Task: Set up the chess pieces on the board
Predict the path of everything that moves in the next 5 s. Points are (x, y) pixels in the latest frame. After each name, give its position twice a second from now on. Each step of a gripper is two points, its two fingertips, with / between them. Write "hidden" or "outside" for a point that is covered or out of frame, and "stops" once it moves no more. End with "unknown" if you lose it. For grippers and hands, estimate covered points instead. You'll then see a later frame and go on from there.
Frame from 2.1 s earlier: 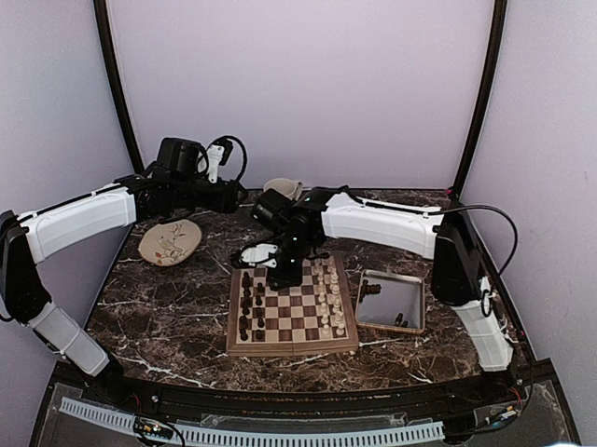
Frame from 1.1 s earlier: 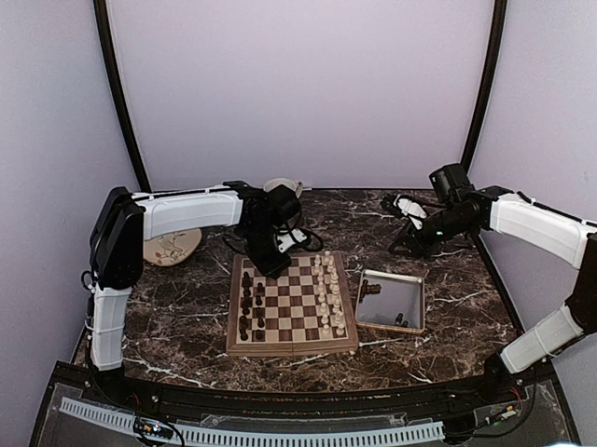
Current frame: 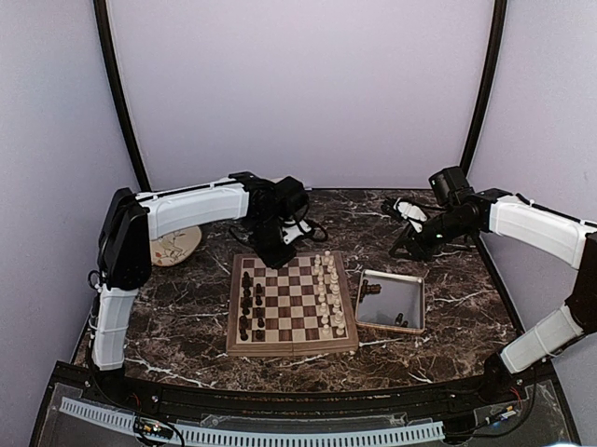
dark chess pawn: (398, 318) (398, 318) (398, 318) (398, 318) (398, 318) (378, 310) (345, 308) (312, 306) (297, 305) stops
robot's left gripper: (278, 267)/(279, 268) (296, 230)/(309, 245) (284, 218)/(300, 236) (281, 211)/(299, 228) (281, 211)/(299, 228) (281, 211)/(298, 228) (254, 192)/(277, 208) (223, 166)/(249, 176) (234, 174)/(260, 187) (278, 215)/(292, 226) (291, 279)/(300, 290)
robot's right gripper: (391, 253)/(396, 245) (401, 273)/(406, 262) (402, 310)/(405, 299) (400, 317)/(402, 308) (400, 315)/(401, 312) (396, 293)/(397, 291) (343, 272)/(343, 269) (294, 301)/(294, 298) (302, 299)/(302, 290) (392, 261)/(396, 253) (396, 244)/(401, 235)

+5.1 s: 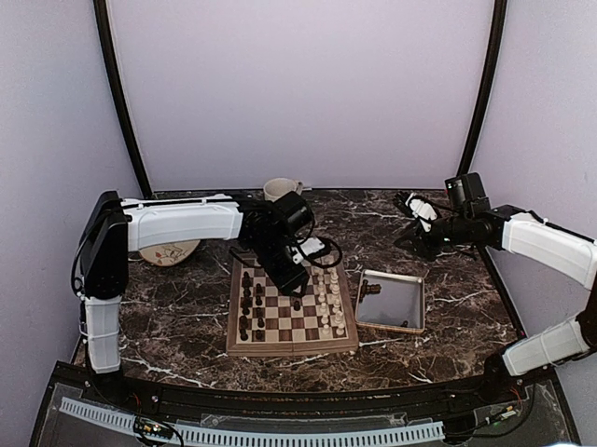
dark chess pawn: (297, 305) (297, 305) (287, 291) (270, 269) (264, 255) (262, 262) stops
robot's left gripper: (292, 283)/(301, 295) (293, 296)/(301, 306) (292, 292)/(294, 295) (261, 263)/(263, 266) (262, 253)/(265, 255) (259, 258)/(262, 261) (256, 256)/(263, 263) (261, 242)/(272, 251) (276, 247)/(286, 258) (278, 242)/(289, 253) (279, 242)/(290, 254)
robot's right gripper: (396, 244)/(401, 235) (396, 244)/(402, 235) (396, 245)/(402, 236) (396, 245)/(402, 236) (396, 248)/(401, 238) (396, 249)/(401, 239) (396, 250)/(401, 240) (401, 251)/(407, 240) (401, 304)/(403, 291) (407, 326)/(408, 314) (405, 324)/(406, 315)

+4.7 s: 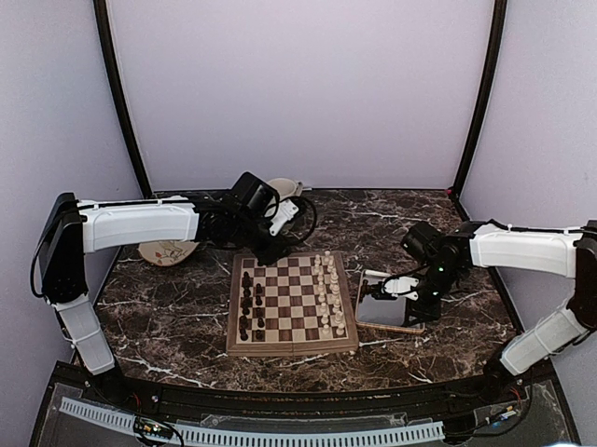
dark chess pawn: (405, 324) (404, 323) (399, 308) (394, 293) (351, 253) (301, 268) (267, 278) (262, 278) stops
robot's left gripper: (279, 242)/(289, 253) (280, 242)/(290, 254) (280, 244)/(291, 255) (279, 242)/(289, 253) (240, 195)/(254, 201) (223, 181)/(239, 186) (223, 182)/(239, 187) (224, 182)/(239, 187) stops
robot's right gripper: (407, 324)/(408, 313) (405, 322)/(406, 317) (404, 315)/(404, 313) (397, 289)/(397, 287) (339, 241)/(340, 239) (282, 263)/(282, 261) (270, 276)/(270, 273) (264, 277)/(265, 274) (262, 279)/(263, 276) (261, 282)/(263, 273) (281, 274)/(283, 265)

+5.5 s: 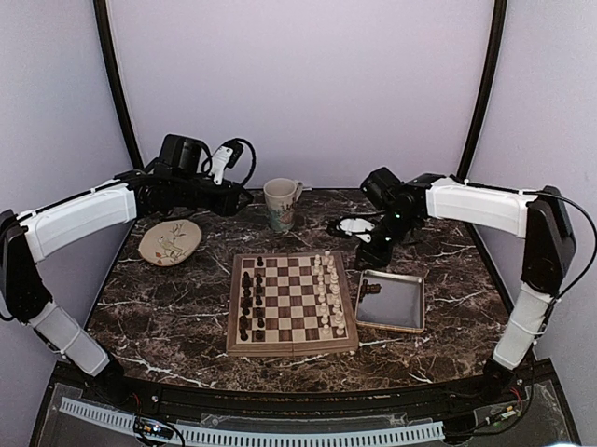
dark chess knight: (364, 291) (364, 291) (364, 291) (364, 291) (365, 293) (371, 295) (382, 291) (386, 282) hidden hidden hidden
dark chess rook: (373, 289) (373, 289) (373, 289) (373, 289) (373, 291) (377, 291) hidden (374, 276) hidden hidden hidden
robot's left gripper: (238, 194)/(252, 199) (243, 199)/(255, 204) (245, 202)/(257, 207) (248, 205)/(260, 210) (249, 205)/(261, 210) (250, 206)/(262, 211) (254, 206)/(265, 212) (307, 238)/(316, 249) (324, 274)/(327, 296) (342, 267)/(340, 292) (341, 275)/(338, 292)
robot's right gripper: (356, 268)/(359, 259) (379, 286)/(381, 276) (376, 290)/(377, 280) (376, 293)/(377, 284) (377, 296)/(378, 289) (392, 298)/(393, 293) (395, 284)/(395, 279) (391, 285)/(392, 281) (366, 272)/(366, 269) (349, 289)/(348, 286) (349, 291)/(349, 289)

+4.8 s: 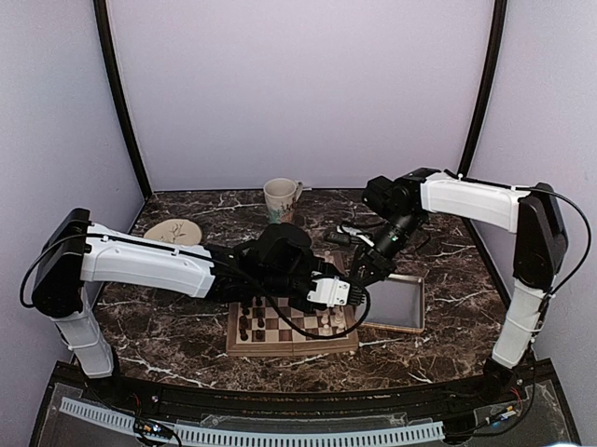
dark chess knight: hidden hidden hidden hidden (326, 229) (326, 228) (324, 224) (306, 245) (281, 271) (281, 281) (282, 281)
robot's left gripper: (342, 276)/(338, 296) (342, 279)/(340, 290) (341, 275)/(340, 284) (325, 248)/(329, 255) (324, 234)/(328, 239) (325, 230)/(329, 235) (316, 225)/(327, 237) (259, 221)/(276, 231) (224, 215)/(243, 222) (233, 229)/(251, 237) (252, 221)/(269, 230)
robot's right gripper: (349, 291)/(349, 288) (349, 292)/(348, 290) (352, 287)/(351, 278) (374, 208)/(386, 187) (337, 222)/(339, 211) (329, 226)/(329, 221) (327, 221)/(327, 220) (306, 244)/(307, 242) (281, 272)/(282, 270) (281, 281)/(283, 276) (309, 250)/(312, 242)

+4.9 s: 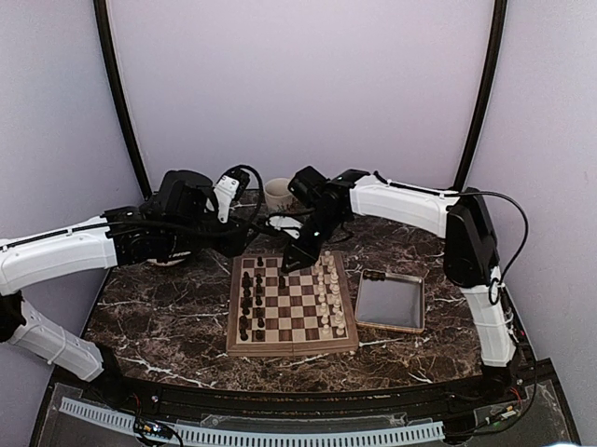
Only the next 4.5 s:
dark chess knight: (282, 281) (282, 281) (282, 281) (282, 281) (282, 279) (274, 268) (249, 258) (247, 265) stops
robot's left gripper: (240, 222)/(259, 231) (271, 247)/(285, 256) (279, 267)/(292, 278) (279, 276)/(288, 283) (281, 279)/(286, 283) (275, 262)/(280, 267) (245, 256)/(250, 260) (245, 262)/(250, 265) stops
robot's right gripper: (285, 270)/(289, 262) (373, 246)/(378, 238) (383, 246)/(387, 237) (382, 247)/(386, 238) (382, 248)/(386, 240) (382, 249)/(386, 241) (382, 251)/(385, 242) stops

